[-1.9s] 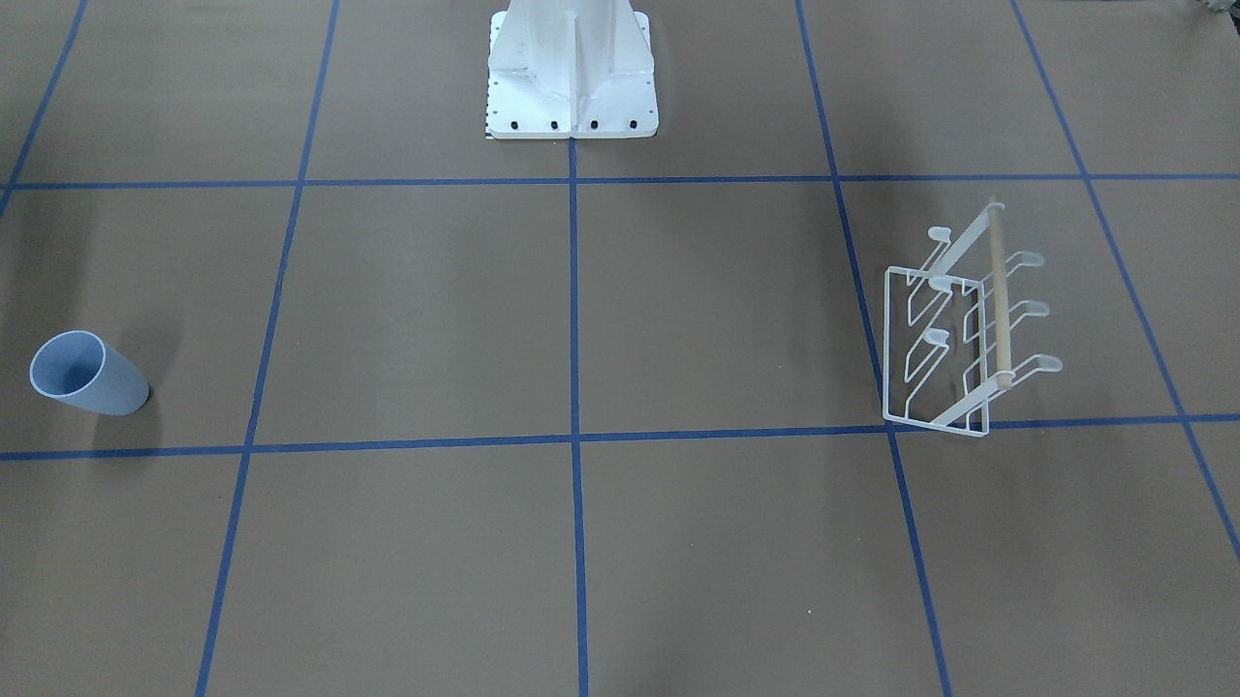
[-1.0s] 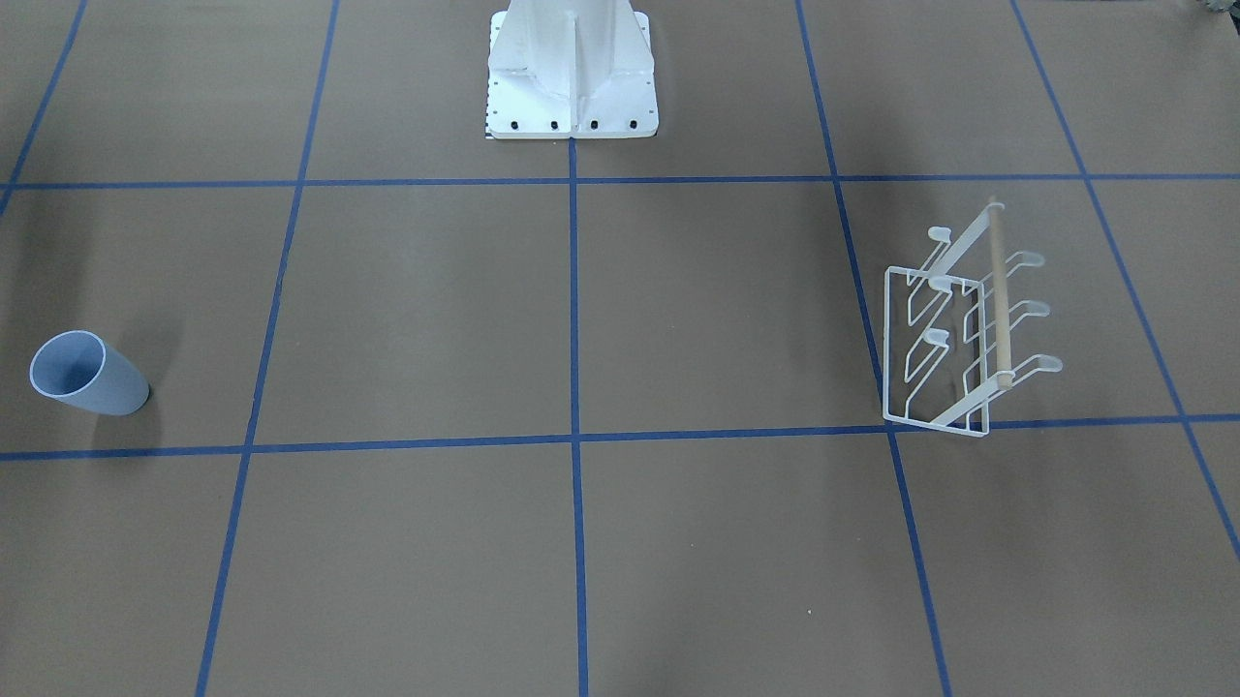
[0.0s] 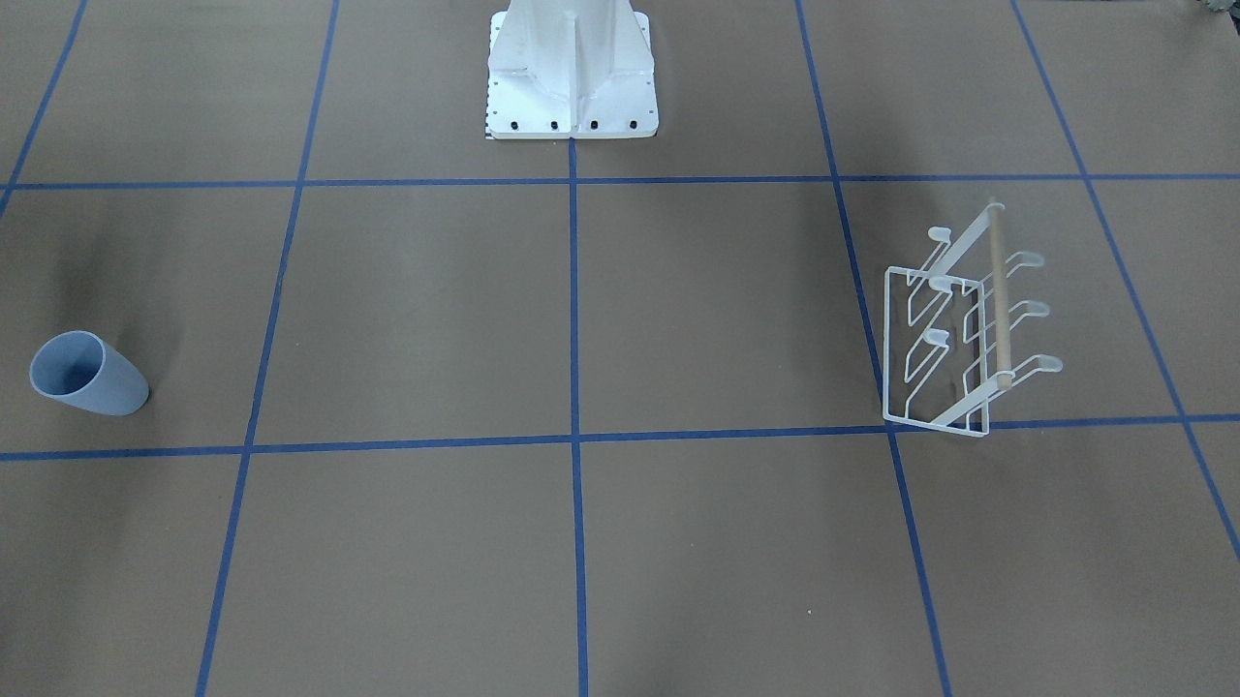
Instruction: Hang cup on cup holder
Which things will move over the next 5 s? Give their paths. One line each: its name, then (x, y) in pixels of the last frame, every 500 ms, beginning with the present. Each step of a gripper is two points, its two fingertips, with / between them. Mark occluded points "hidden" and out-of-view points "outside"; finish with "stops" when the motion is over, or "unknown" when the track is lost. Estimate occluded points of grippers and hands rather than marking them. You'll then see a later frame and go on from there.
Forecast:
light blue cup: (89, 374) (89, 374) (89, 374) (118, 366) (172, 351) (225, 336) (341, 294) (429, 233) (502, 167) (523, 111) (533, 57)
robot's left gripper: outside outside outside outside outside outside outside/(1224, 274) (1098, 288)/(1058, 281) (921, 228)/(907, 210) (798, 158)/(789, 126) (677, 67)/(678, 19)
robot's right gripper: outside (42, 373)/outside (75, 371)/outside (79, 378)/(27, 398) (68, 388)/(64, 390) (153, 359)/(149, 361) (307, 310)/(304, 312) (443, 233)/(441, 235) (478, 149)/(477, 152) (488, 83)/(487, 87) (507, 44)/(507, 48)

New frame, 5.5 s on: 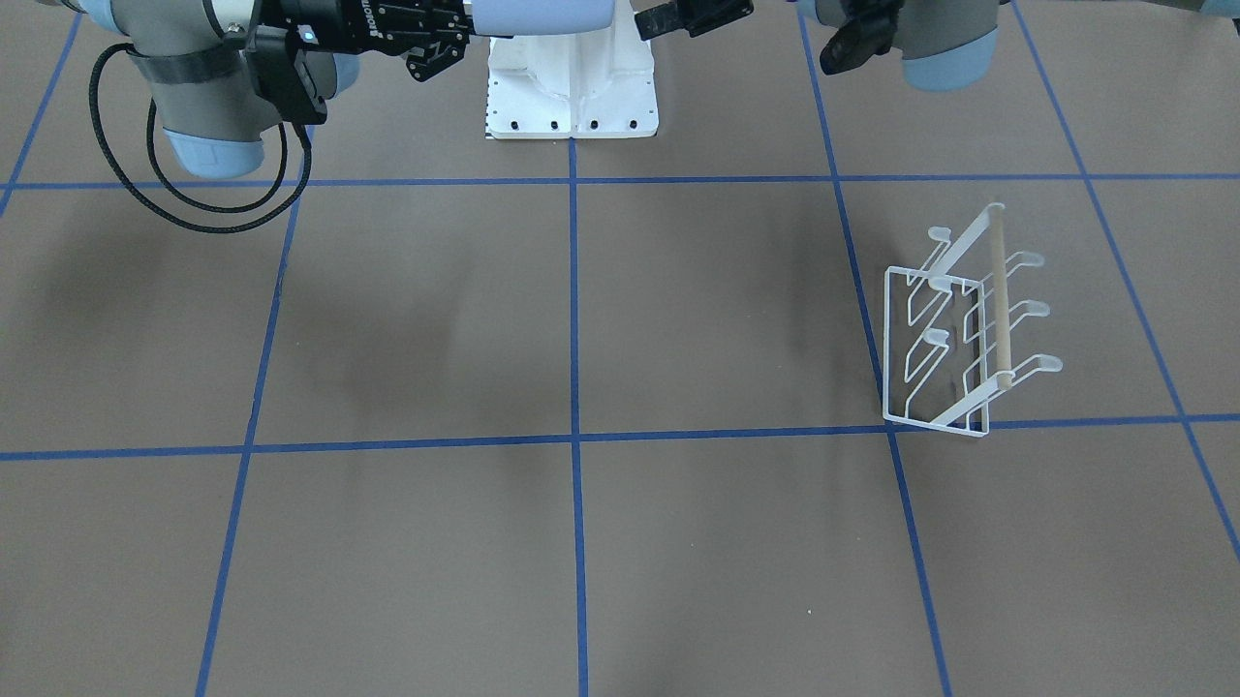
light blue cup: (542, 8) (541, 5) (541, 2) (543, 2) (544, 2) (542, 2) (540, 2) (551, 20) (578, 58) (605, 97) (677, 129)
robot's left gripper: (632, 28)/outside (611, 14)/outside (596, 6)/outside (592, 5)/outside (589, 2)/outside (587, 1)/outside (586, 1)/outside outside (598, 1)/outside (638, 67)/(626, 27) (704, 145)/(671, 117)
robot's right gripper: (512, 10)/(512, 15) (511, 8)/(512, 12) (513, 13)/(513, 17) (518, 13)/(518, 18) (515, 16)/(515, 20) (511, 13)/(512, 18) outside/(511, 26) outside/(497, 49) (426, 8)/(444, 90) (326, 139)/(330, 214) (168, 328)/(126, 383)

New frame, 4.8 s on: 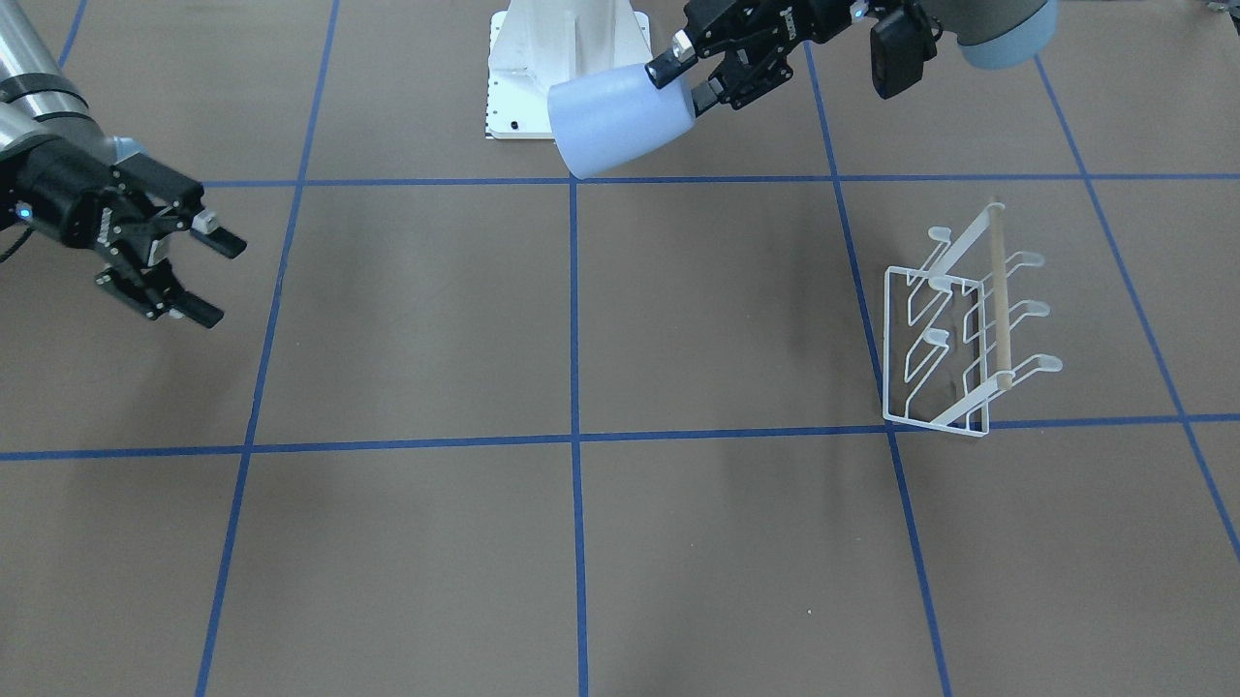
light blue cup: (620, 118) (746, 142) (872, 166) (928, 228) (961, 290) (963, 308) (964, 327) (963, 338) (958, 341) (953, 344) (927, 351)
robot's left gripper: (674, 118)/(651, 84) (751, 148)/(707, 126) (915, 146)/(855, 136) (1022, 184)/(952, 186) (1010, 284)/(943, 287) (1008, 314)/(943, 317) (1015, 315)/(950, 318) (1017, 314)/(954, 317) (1000, 311)/(938, 313) (1000, 324)/(938, 328) (1016, 320)/(929, 327)
robot's right gripper: (244, 251)/(226, 316) (78, 398)/(7, 438) outside outside outside outside outside outside outside outside outside

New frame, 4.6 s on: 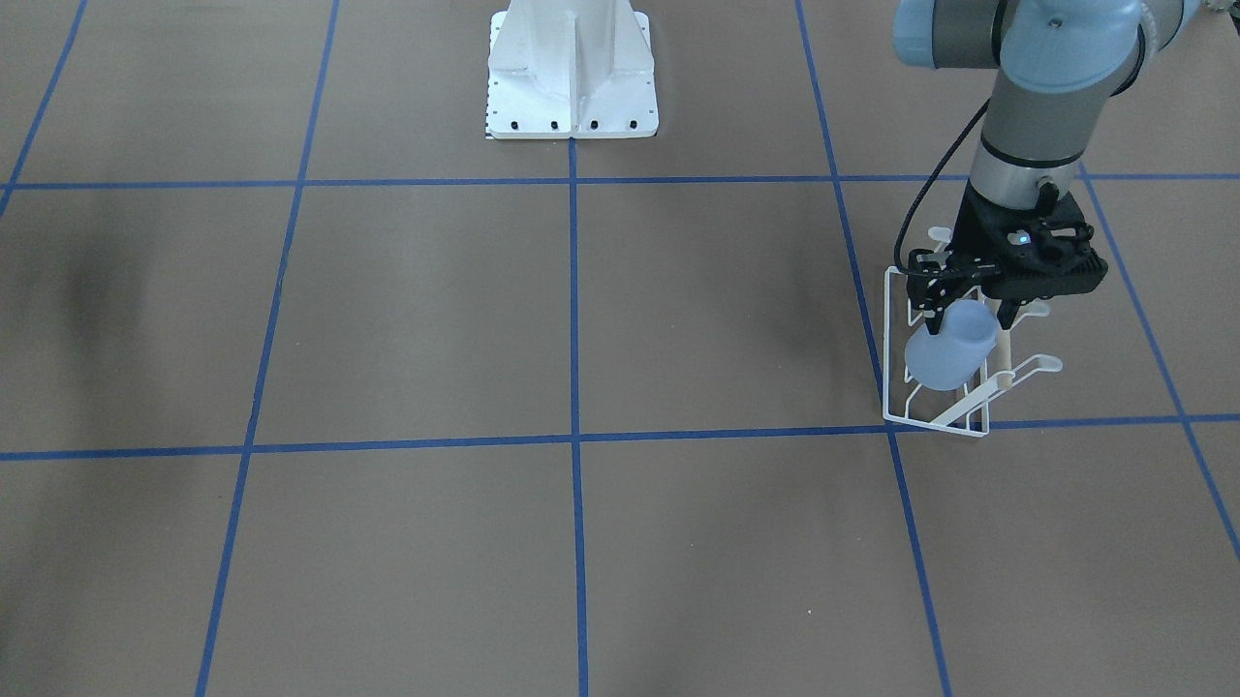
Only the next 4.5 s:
light blue cup: (951, 345) (917, 353) (905, 356) stops
robot's left gripper: (1008, 325)/(934, 330) (1017, 319)/(930, 325) (1103, 302)/(1015, 311) outside/(1198, 284) outside outside outside stops

